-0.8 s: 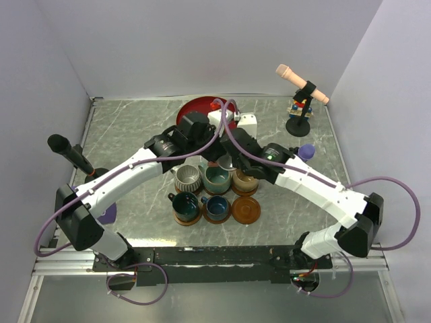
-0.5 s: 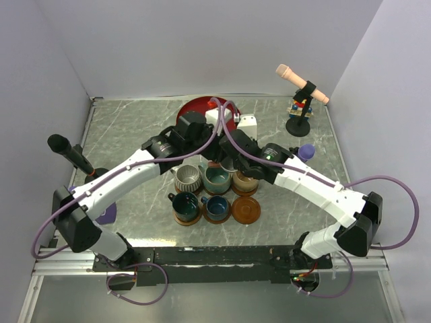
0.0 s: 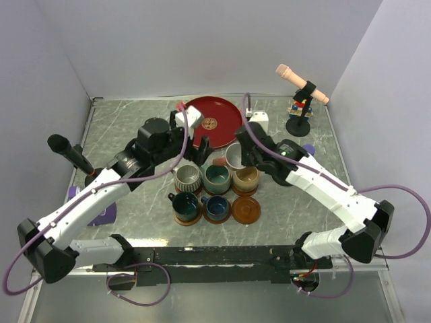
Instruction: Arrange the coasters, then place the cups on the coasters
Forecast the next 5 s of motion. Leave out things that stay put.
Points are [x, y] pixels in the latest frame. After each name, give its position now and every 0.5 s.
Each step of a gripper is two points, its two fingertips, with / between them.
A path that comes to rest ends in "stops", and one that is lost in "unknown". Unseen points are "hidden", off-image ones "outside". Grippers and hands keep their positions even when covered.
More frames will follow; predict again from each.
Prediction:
pink mug with white interior: [234, 157] [235, 159] [237, 165] [239, 180] [242, 183] [258, 184] [253, 197] [248, 200] stops
robot's left gripper: [196, 131]/[215, 148] [214, 150]/[223, 170] [223, 169]/[224, 172] [223, 182]/[223, 184] [225, 180]/[225, 186] [199, 134]/[209, 157] [175, 119]/[193, 133] [170, 118]/[190, 129] stops
robot's right gripper: [247, 155]/[249, 155] [245, 157]/[247, 157] [243, 161]/[247, 161] [237, 173]/[248, 168] [241, 178]/[243, 177] [267, 180]/[270, 179] [262, 196]/[265, 196] [256, 198]/[259, 198] [255, 200]/[258, 200] stops

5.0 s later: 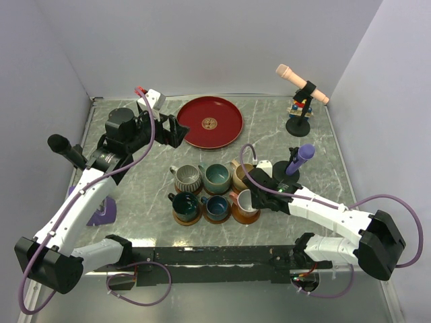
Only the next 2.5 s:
robot's left gripper: [169, 117]/[189, 128] [169, 117]/[189, 128] [167, 117]/[188, 127] [160, 115]/[181, 122] [137, 128]/[159, 128] [114, 131]/[139, 129]
robot's right gripper: [255, 201]/[258, 201] [253, 201]/[261, 200] [251, 199]/[265, 197] [251, 189]/[268, 187] [261, 163]/[283, 162] [293, 142]/[317, 145]

